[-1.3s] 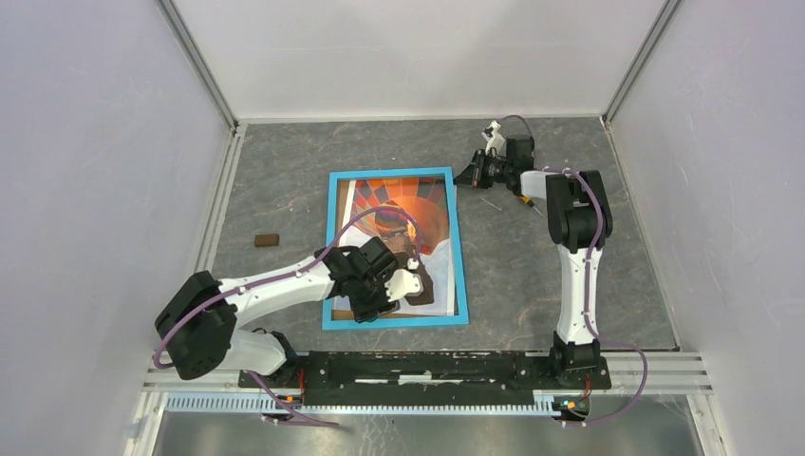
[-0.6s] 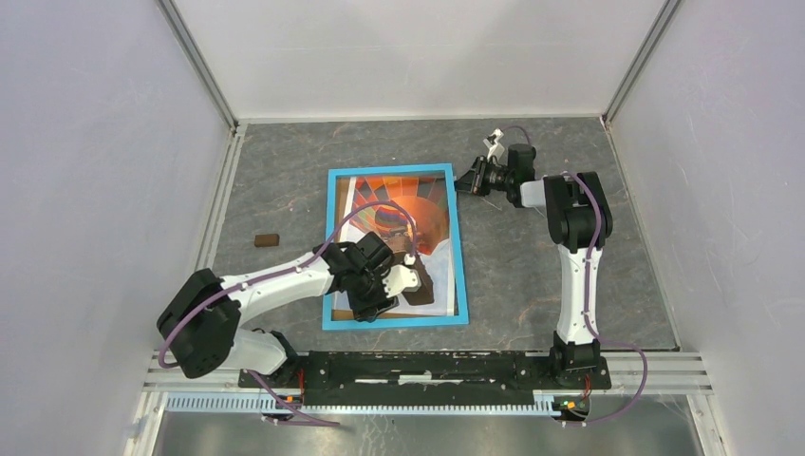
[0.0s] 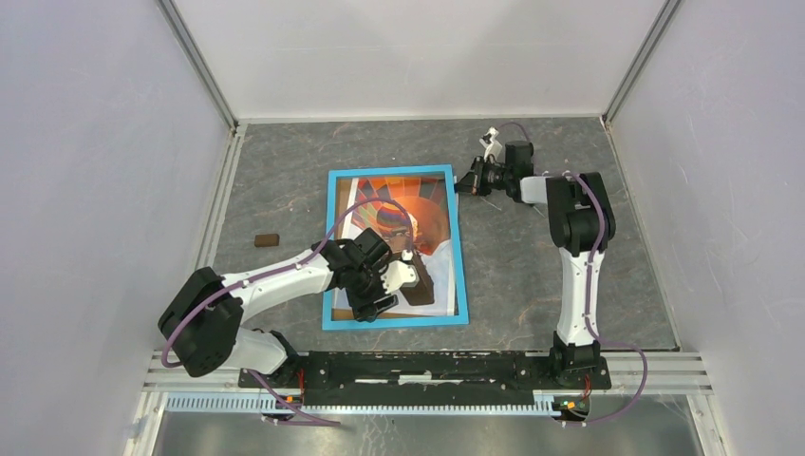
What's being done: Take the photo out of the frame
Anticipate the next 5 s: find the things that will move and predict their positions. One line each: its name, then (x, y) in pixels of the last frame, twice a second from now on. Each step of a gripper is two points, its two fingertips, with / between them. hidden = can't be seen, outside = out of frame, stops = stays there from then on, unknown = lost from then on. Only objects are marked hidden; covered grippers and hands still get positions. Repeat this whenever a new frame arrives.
hot-air balloon photo: (398, 244) (409, 228) (416, 221) (415, 223) (414, 223) (417, 220) (450, 199) (476, 170) (484, 139) (474, 117) (421, 154)
robot's left gripper: (366, 297)/(372, 319) (365, 295)/(372, 319) (365, 295)/(372, 319) (365, 294)/(373, 319) (366, 294)/(373, 319) (364, 291)/(373, 319) (363, 287)/(372, 318) (361, 284)/(372, 316) (340, 238)/(362, 264) (306, 222)/(336, 236) (282, 213)/(313, 214)
robot's right gripper: (452, 189)/(452, 189) (467, 170)/(467, 170) (463, 183)/(468, 182) (465, 186)/(473, 185) (461, 208)/(465, 209) (466, 209)/(466, 209) (496, 184)/(496, 184) (519, 146)/(519, 146) (522, 126)/(522, 126) (511, 114)/(511, 114) (451, 154)/(451, 154)

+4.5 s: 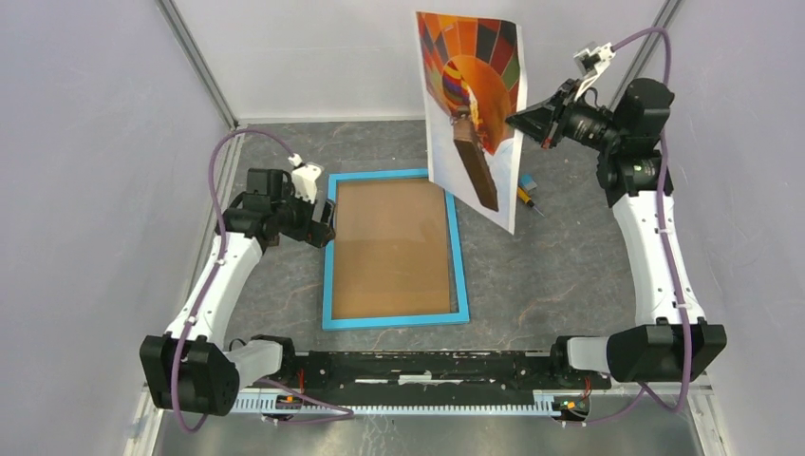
hot-air balloon photo: (473, 116) (417, 157) (398, 200) (394, 243) (394, 245) (394, 246) (395, 246) (395, 247) (395, 247) (396, 244) (399, 229)
blue picture frame: (395, 248) (395, 248) (395, 248) (395, 248) (395, 248) (395, 248) (395, 248) (395, 248) (395, 248) (396, 245) (398, 231)
robot's left gripper: (303, 221)/(334, 234) (281, 213)/(313, 213) (282, 211)/(313, 209) (283, 213)/(313, 211) (284, 216)/(314, 214) (283, 214)/(313, 212) (285, 228)/(314, 235) (295, 268)/(317, 289) (318, 290)/(327, 325) (346, 287)/(348, 324) (352, 269)/(357, 303)
robot's right gripper: (507, 117)/(507, 117) (449, 154)/(449, 154) (439, 209)/(439, 209) (435, 220)/(435, 220) (432, 223)/(434, 223) (434, 205)/(450, 202) (455, 217)/(472, 205) (468, 268)/(481, 255) (463, 278)/(474, 265) (464, 277)/(474, 265) (460, 265)/(469, 256)

